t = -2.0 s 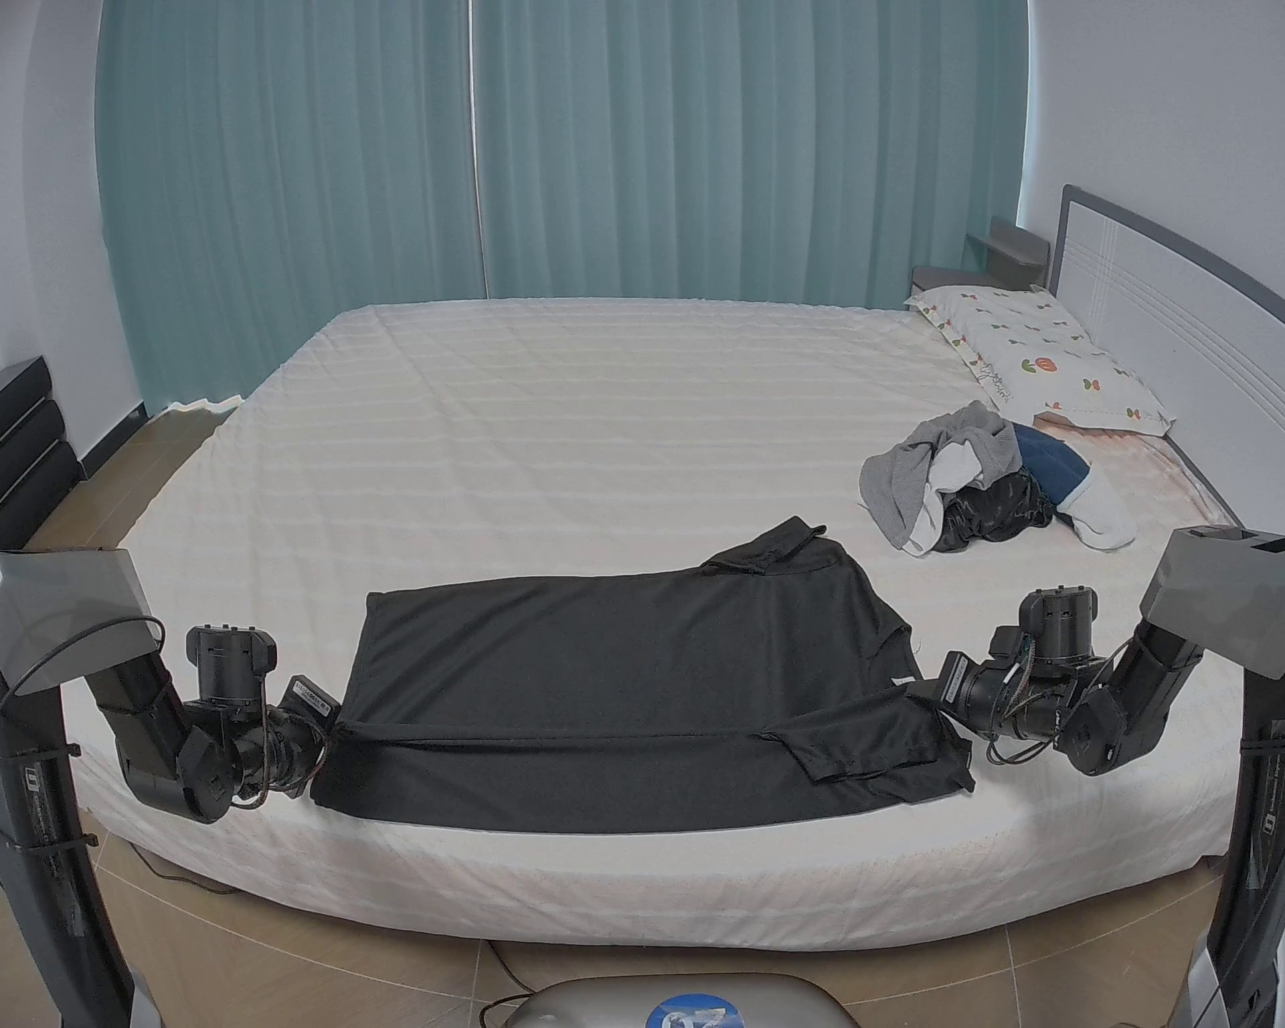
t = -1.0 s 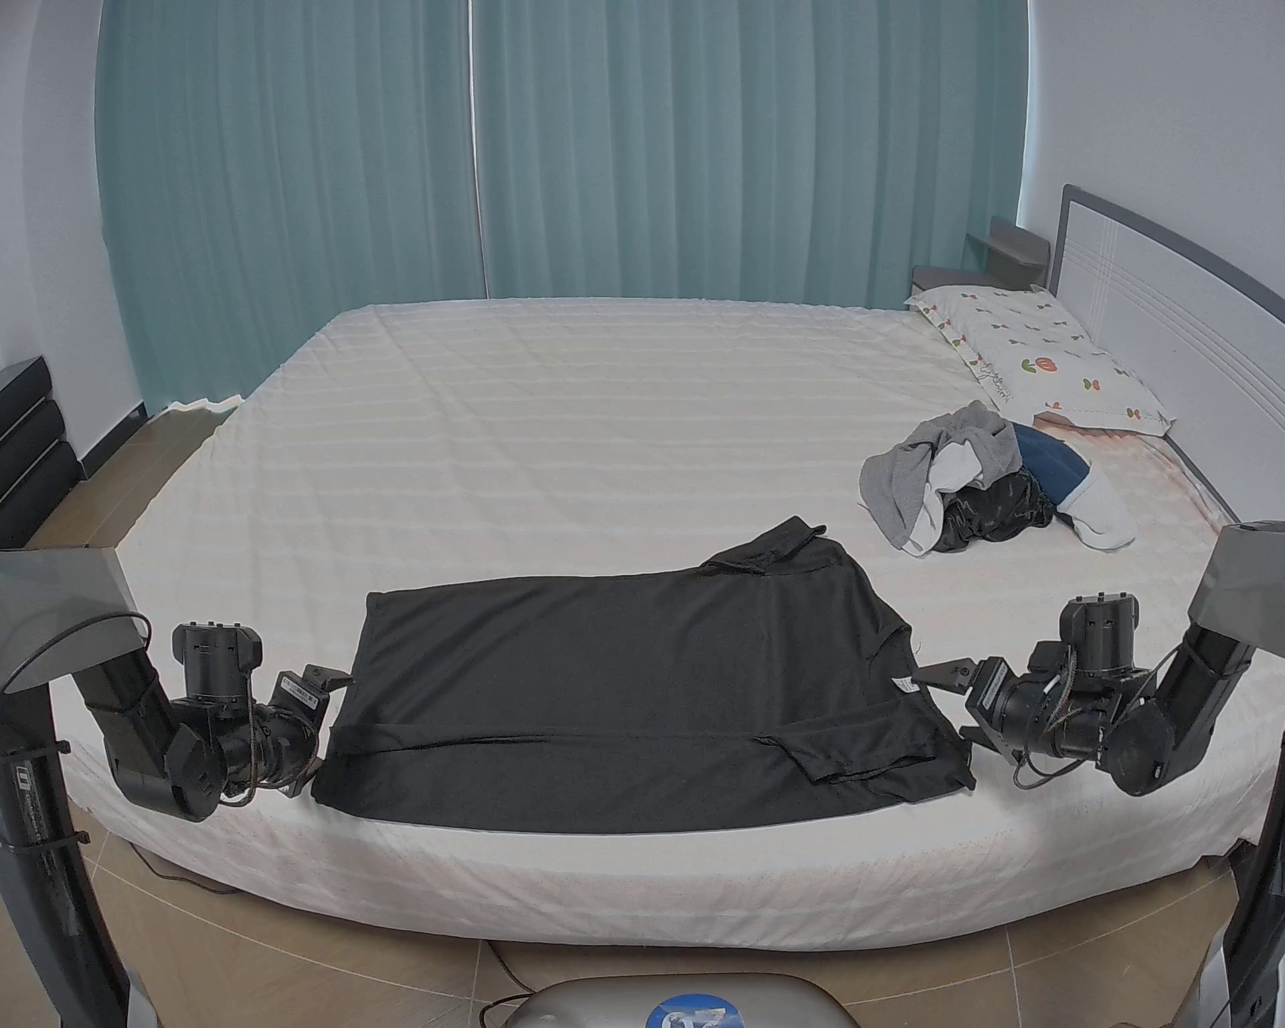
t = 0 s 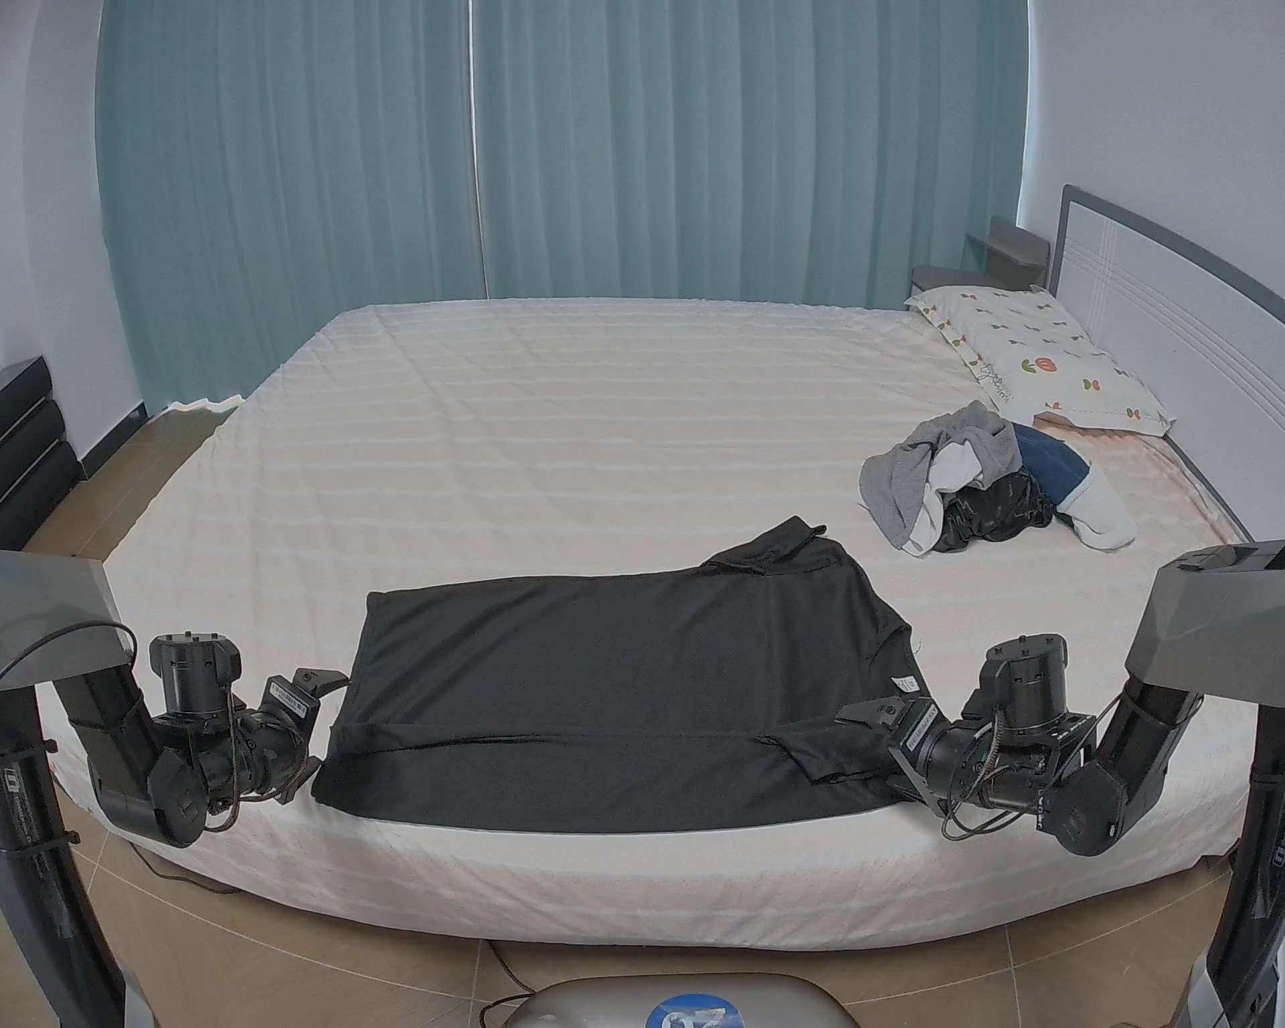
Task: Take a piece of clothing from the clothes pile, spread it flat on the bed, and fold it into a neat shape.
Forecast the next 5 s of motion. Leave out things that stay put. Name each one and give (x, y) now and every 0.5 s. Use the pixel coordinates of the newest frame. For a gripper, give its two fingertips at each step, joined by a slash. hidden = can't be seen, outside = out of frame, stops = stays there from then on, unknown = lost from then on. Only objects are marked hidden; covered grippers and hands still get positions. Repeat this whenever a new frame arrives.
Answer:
black T-shirt: (650, 695) (650, 695) (650, 695) (650, 695) (650, 695) (650, 695) (650, 695) (650, 695) (650, 708) (650, 731) (650, 734)
robot's left gripper: (319, 757)/(344, 679) (318, 754)/(343, 676) (318, 754)/(344, 676) (318, 756)/(344, 678) (319, 757)/(344, 679) (319, 757)/(344, 679) (319, 757)/(344, 679) (319, 756)/(344, 678) (315, 754)/(337, 674) (304, 745)/(327, 663) (378, 784)/(415, 702)
robot's right gripper: (844, 705)/(891, 769) (834, 707)/(882, 769) (856, 746)/(859, 750) (864, 752)/(866, 756) (856, 766)/(876, 790) (894, 684)/(939, 748) (890, 654)/(923, 728) (886, 656)/(916, 723) (924, 659)/(945, 726) (920, 674)/(943, 739) (913, 682)/(937, 745)

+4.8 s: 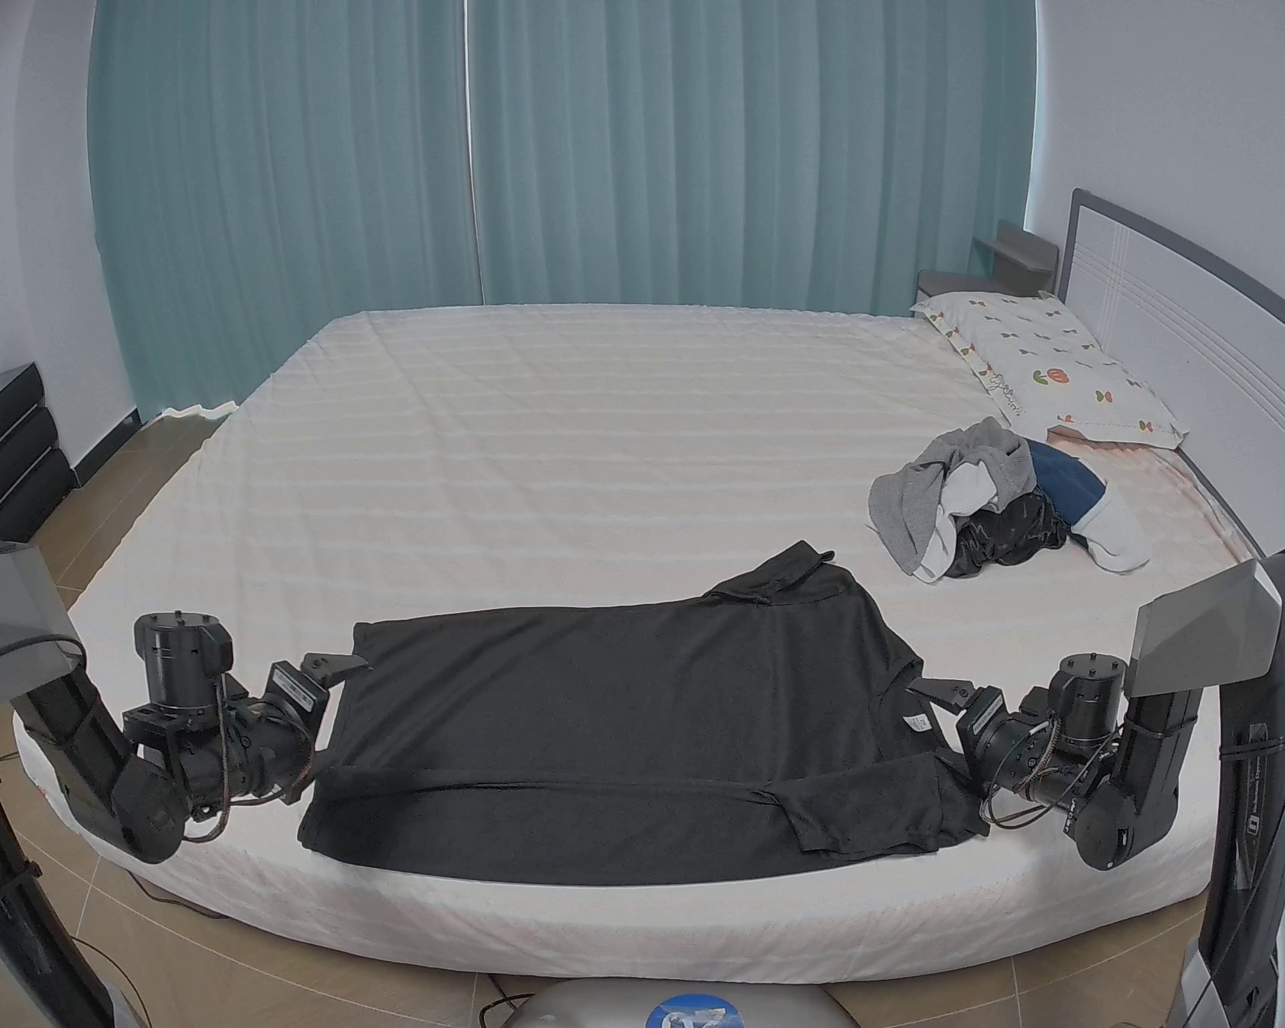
robot's left gripper: (341, 753)/(371, 668) (401, 801)/(445, 725) (392, 782)/(436, 707) (331, 713)/(355, 633) (315, 715)/(333, 634) (334, 747)/(367, 676) (336, 750)/(371, 680) (312, 749)/(343, 678) (309, 755)/(340, 683) stops
robot's right gripper: (915, 679)/(939, 743) (910, 684)/(935, 747) (909, 685)/(935, 747) (910, 685)/(935, 748) (910, 686)/(935, 749) (907, 691)/(934, 752) (904, 694)/(933, 754) (912, 687)/(938, 749) (901, 685)/(937, 736) (886, 679)/(933, 716) (894, 714)/(940, 741)

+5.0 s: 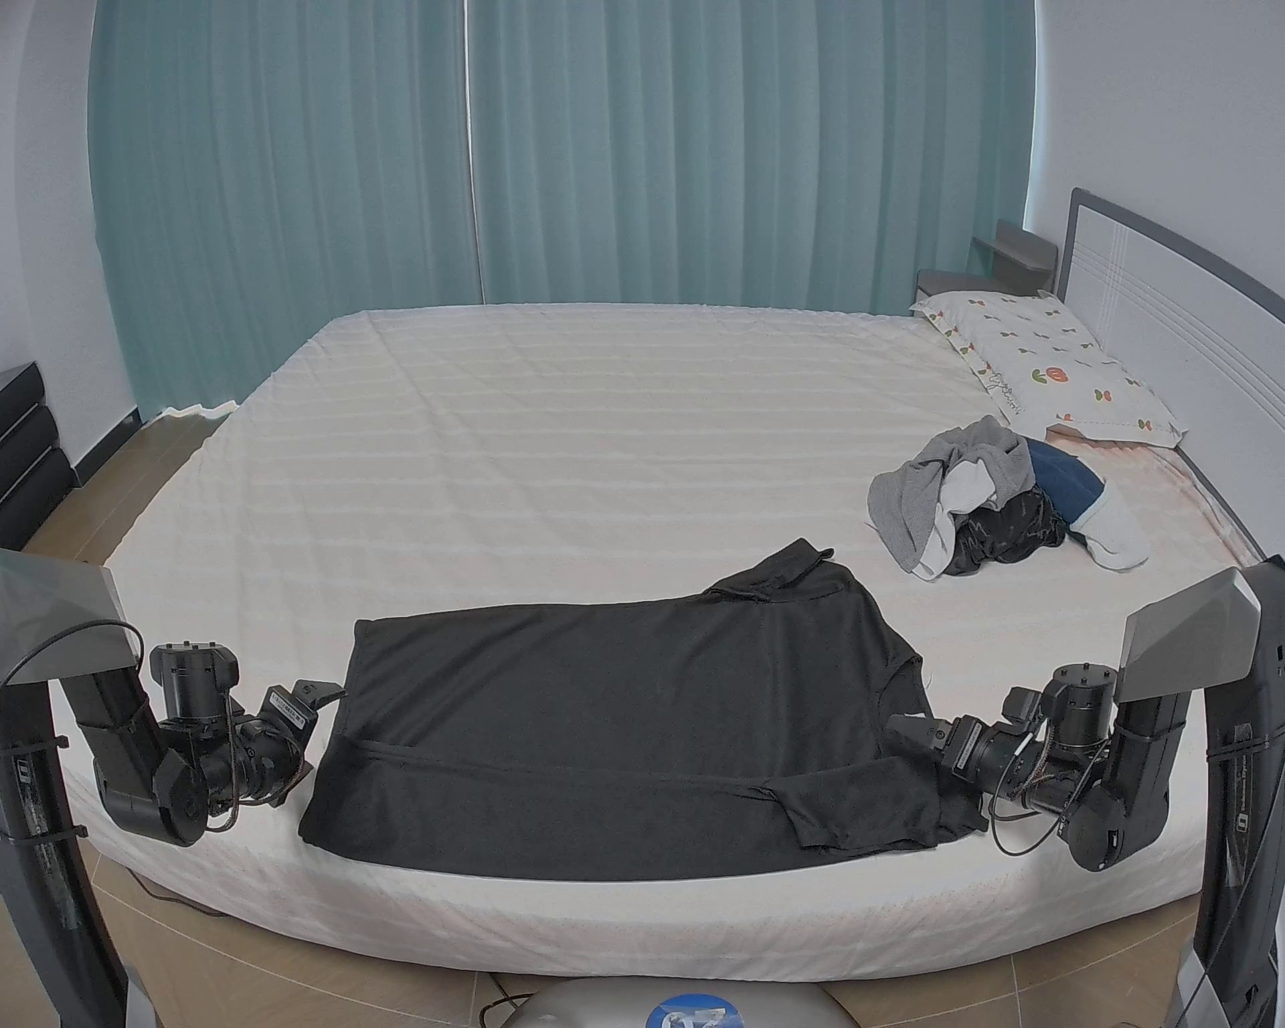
black T-shirt: (650, 731) (650, 731) (650, 729) (649, 728) (648, 727) (647, 726) (646, 725) (650, 725) (666, 729) (679, 736) (661, 739)
robot's right gripper: (894, 714)/(940, 741) (900, 736)/(928, 750) (920, 722)/(923, 723) (918, 691)/(921, 692) (916, 693)/(919, 694) (915, 688)/(917, 690) (901, 681)/(932, 710) (940, 636)/(964, 692) stops

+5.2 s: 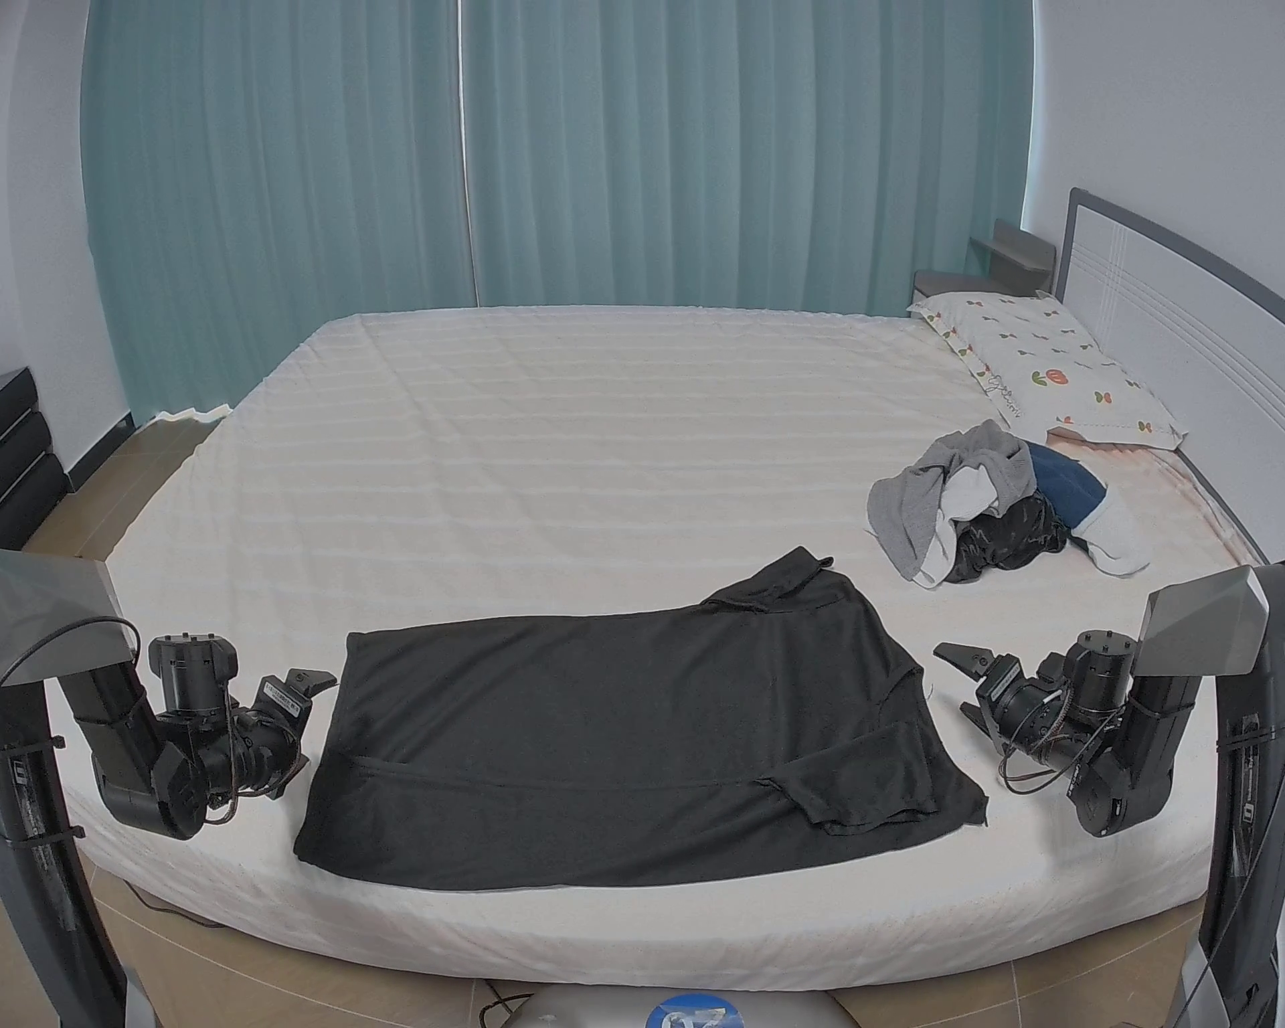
robot's left gripper: (305, 753)/(332, 678) (282, 706)/(308, 629) (292, 623)/(325, 553) (315, 660)/(357, 605) (332, 670)/(376, 615) (348, 645)/(350, 641) (336, 638)/(338, 634) (335, 648)/(337, 644) (335, 648)/(337, 644) (334, 648)/(336, 644) (319, 632)/(321, 628)
robot's right gripper: (941, 642)/(964, 698) (933, 655)/(958, 710) (924, 663)/(952, 717) (916, 672)/(946, 724) (915, 673)/(945, 725) (915, 665)/(945, 717) (890, 622)/(934, 670) (829, 558)/(886, 594) (807, 561)/(866, 594) (836, 585)/(839, 587) (852, 562)/(855, 564)

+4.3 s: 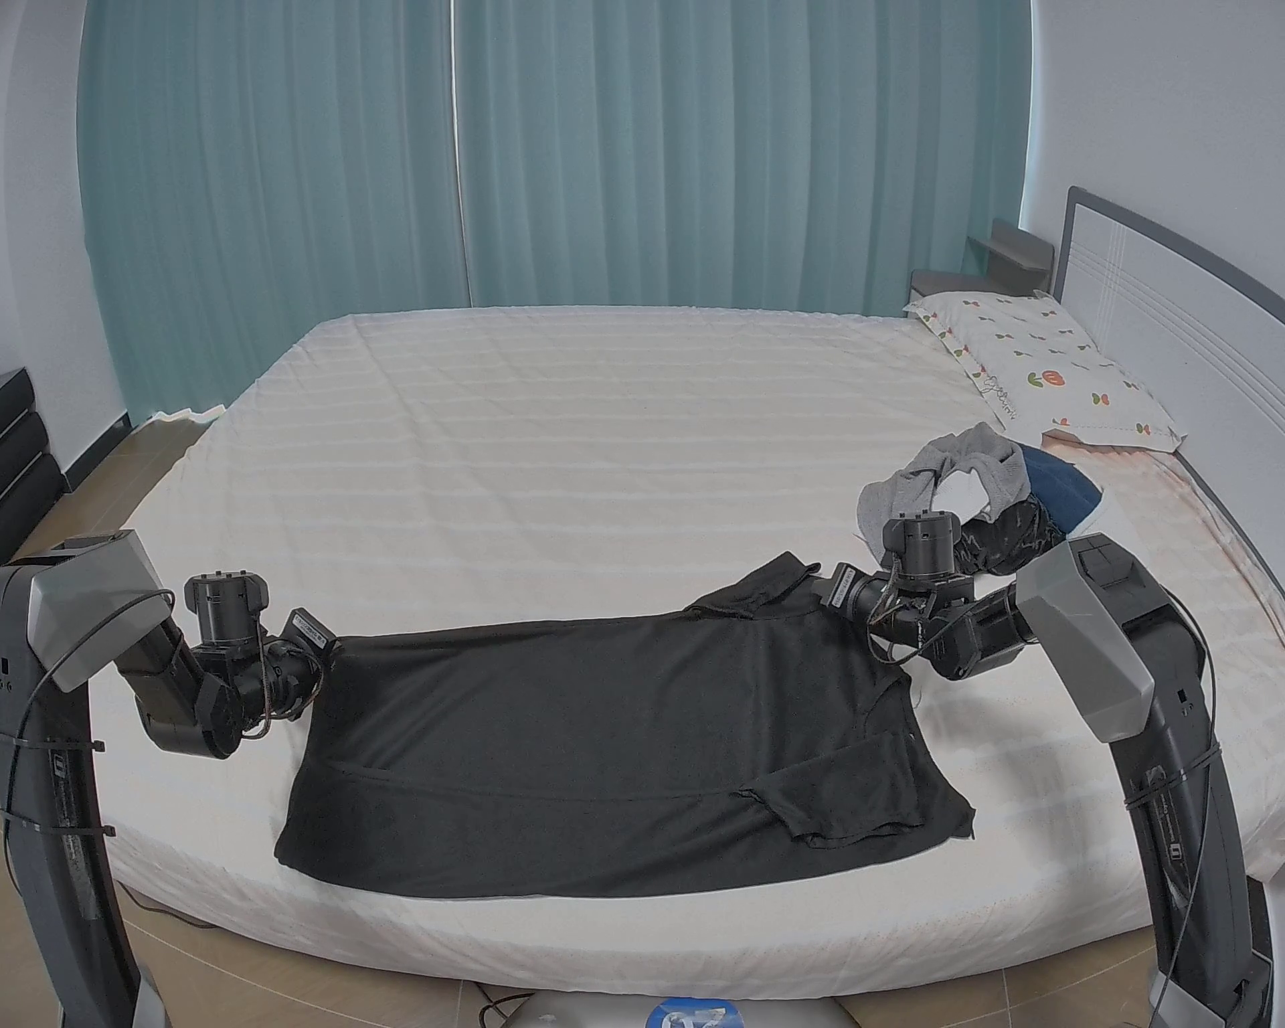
black T-shirt: (628, 745) (626, 743) (624, 741) (622, 739) (626, 757) (630, 775) (626, 765) (622, 755) (618, 745) (622, 757) (626, 769)
robot's left gripper: (335, 648)/(337, 644) (330, 642)/(332, 638) (310, 620)/(312, 616) (310, 624)/(312, 621) (307, 651)/(309, 648) (290, 691)/(293, 689) (288, 623)/(291, 620) (292, 607)/(294, 604) (292, 625)/(294, 622) (289, 688)/(292, 686) (282, 786)/(311, 772)
robot's right gripper: (825, 581)/(841, 591) (845, 576)/(848, 578) (862, 558)/(865, 561) (873, 581)/(876, 583) (896, 634)/(899, 636) (905, 665)/(908, 667) (900, 587)/(903, 589) (872, 551)/(875, 553) (871, 594)/(874, 596) (898, 656)/(901, 657) (900, 719)/(919, 726)

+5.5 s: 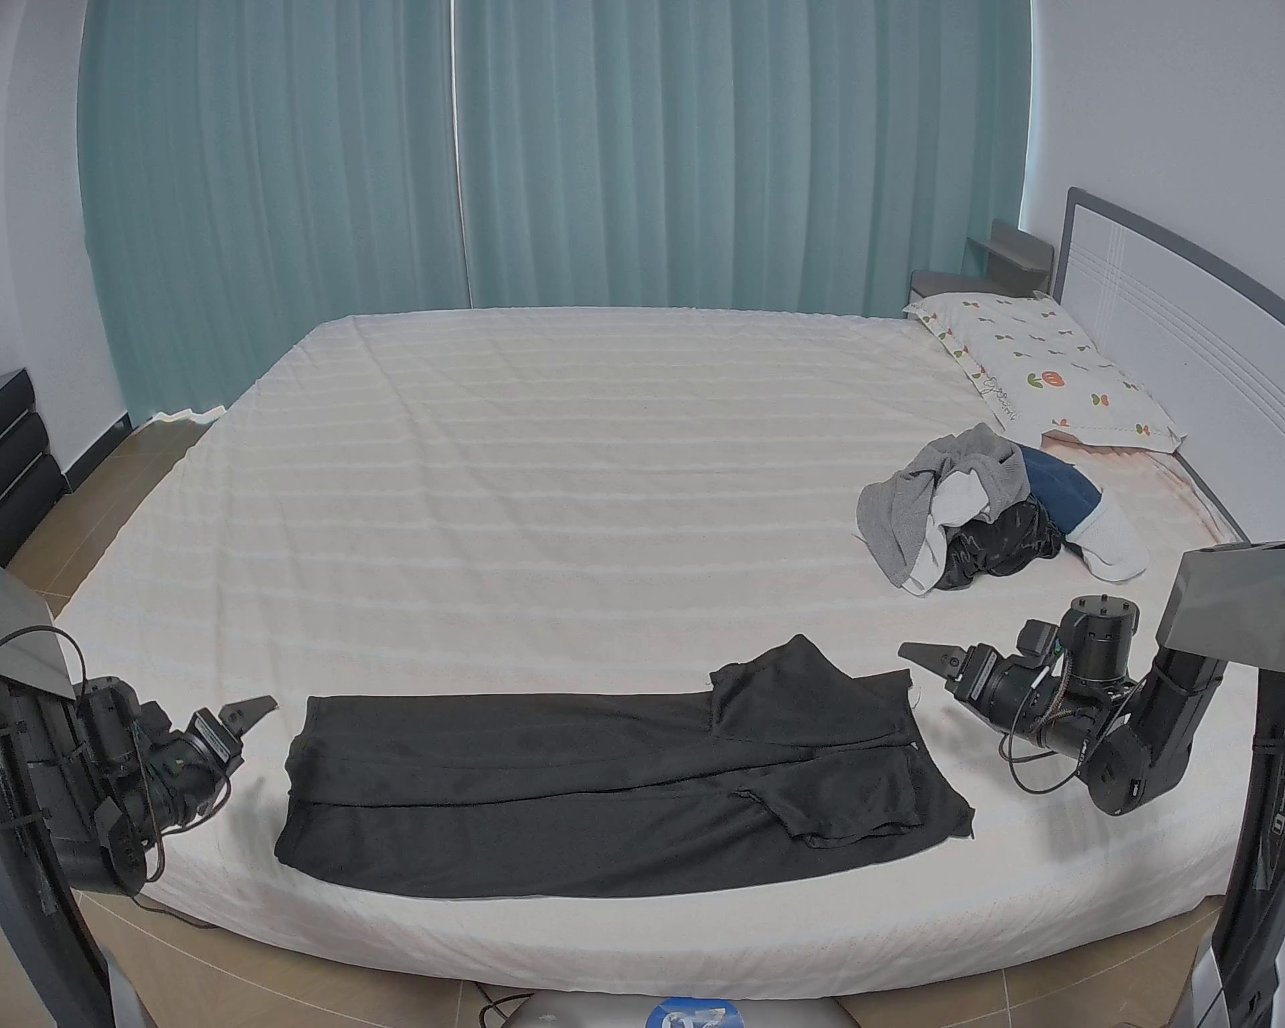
robot's left gripper: (240, 749)/(271, 693) (277, 713)/(300, 639) (310, 722)/(344, 657) (323, 696)/(325, 693) (307, 683)/(309, 679) (308, 685)/(310, 681) (307, 685)/(308, 681) (304, 683)/(305, 679) (293, 720)/(319, 649) stops
robot's right gripper: (905, 636)/(948, 674) (894, 608)/(922, 665) (892, 625)/(917, 684) (892, 625)/(917, 683) (888, 622)/(915, 676) (874, 644)/(910, 686) (897, 650)/(899, 653) (905, 646)/(907, 648) (897, 608)/(931, 656) (845, 624)/(887, 666) (833, 657)/(876, 690)

